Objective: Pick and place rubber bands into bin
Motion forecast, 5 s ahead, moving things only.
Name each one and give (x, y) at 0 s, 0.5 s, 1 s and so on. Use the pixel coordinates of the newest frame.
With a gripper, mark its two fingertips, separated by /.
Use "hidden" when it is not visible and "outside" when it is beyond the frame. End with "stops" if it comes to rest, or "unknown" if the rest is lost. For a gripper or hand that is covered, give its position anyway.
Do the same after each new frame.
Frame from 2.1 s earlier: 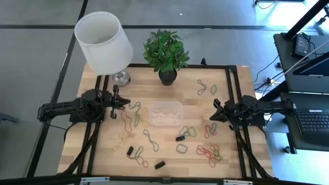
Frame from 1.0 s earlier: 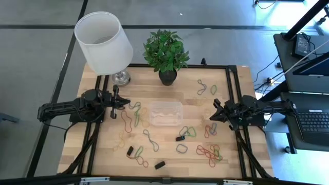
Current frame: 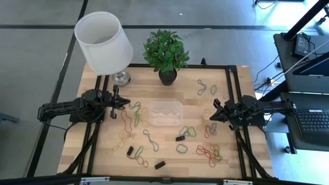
robot's left gripper: (131, 102)/(131, 102) (131, 102)/(131, 102) (131, 102)/(131, 102) (130, 95)/(130, 96) (130, 97)/(130, 97) (131, 98)/(131, 98) (129, 106)/(129, 107) (122, 103)/(124, 106) (119, 107)/(120, 108) (117, 106)/(117, 106) (135, 99)/(135, 99)

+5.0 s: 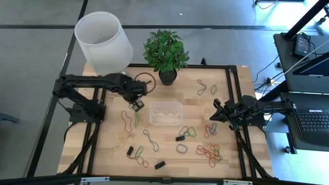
robot's left gripper: (135, 99)/(135, 99) (161, 110)/(161, 110) (165, 116)/(165, 116) (168, 116)/(168, 116) (167, 115)/(168, 118) (168, 109)/(169, 112) (168, 114)/(168, 114) (164, 130)/(164, 130) (155, 131)/(155, 131) (136, 121)/(136, 121) (131, 113)/(131, 113)
robot's right gripper: (211, 120)/(210, 119) (211, 120)/(210, 119) (211, 120)/(210, 119) (211, 120)/(210, 119) (211, 120)/(210, 119) (211, 120)/(210, 119) (211, 120)/(210, 119) (211, 120)/(210, 119) (208, 114)/(208, 114) (201, 99)/(201, 99) (197, 84)/(197, 84)

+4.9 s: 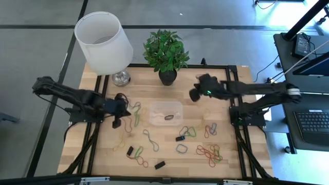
gray rubber band: hidden (202, 87) (202, 87) (202, 87) hidden hidden hidden hidden hidden hidden (162, 116)
robot's left gripper: (131, 115)/(131, 115) (132, 110)/(132, 110) (132, 107)/(132, 107) stops
robot's right gripper: (194, 85)/(194, 85) (202, 86)/(204, 86) (203, 86)/(208, 86) (203, 88)/(207, 87) (203, 91)/(203, 91) (200, 92)/(200, 92) (176, 96)/(176, 96) (161, 111)/(161, 111) (164, 114)/(164, 114) (164, 114)/(166, 112) (166, 112)/(166, 111)

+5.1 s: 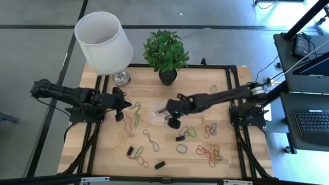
robot's left gripper: (132, 105)/(132, 105) (137, 109)/(137, 109) (136, 111)/(136, 111) (135, 110)/(137, 112) (135, 113)/(137, 114) (136, 112)/(136, 112) (152, 111)/(152, 111) (169, 113)/(169, 113) (162, 117)/(162, 117) (161, 118)/(162, 121) (162, 113)/(164, 116)
robot's right gripper: (170, 112)/(170, 112) (193, 116)/(193, 116) (202, 115)/(203, 115) (205, 115)/(205, 115) stops

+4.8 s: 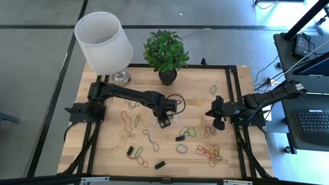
robot's left gripper: (162, 116)/(163, 119) (160, 110)/(160, 111) (143, 114)/(143, 114) (134, 109)/(134, 109) (132, 109)/(132, 109) (132, 109)/(132, 109) (133, 109)/(132, 109) stops
robot's right gripper: (205, 115)/(206, 115) (204, 114)/(204, 114) (196, 111)/(196, 111) (207, 115)/(207, 115) (202, 116)/(205, 116) (202, 120)/(205, 120) (202, 119)/(202, 119) (202, 114)/(202, 114) (185, 104)/(185, 104) (168, 111)/(168, 111) (171, 112)/(172, 112)

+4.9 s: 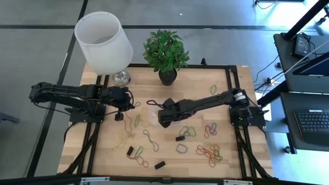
red rubber band: (126, 121) (126, 121) (126, 121) (126, 121) (126, 121) (126, 121) (127, 122) hidden (165, 107) hidden hidden
robot's left gripper: (135, 108)/(135, 108) (135, 108)/(135, 108) (134, 106)/(134, 106) (127, 107)/(127, 107) (119, 113)/(120, 113) (121, 114)/(123, 114) (123, 116)/(123, 116) (137, 106)/(137, 106) (164, 102)/(164, 102) (164, 113)/(164, 114) (158, 111)/(158, 111)
robot's right gripper: (172, 113)/(172, 113) (172, 112)/(174, 111) (182, 111)/(182, 110) (201, 114)/(201, 113) (205, 112)/(205, 112) stops

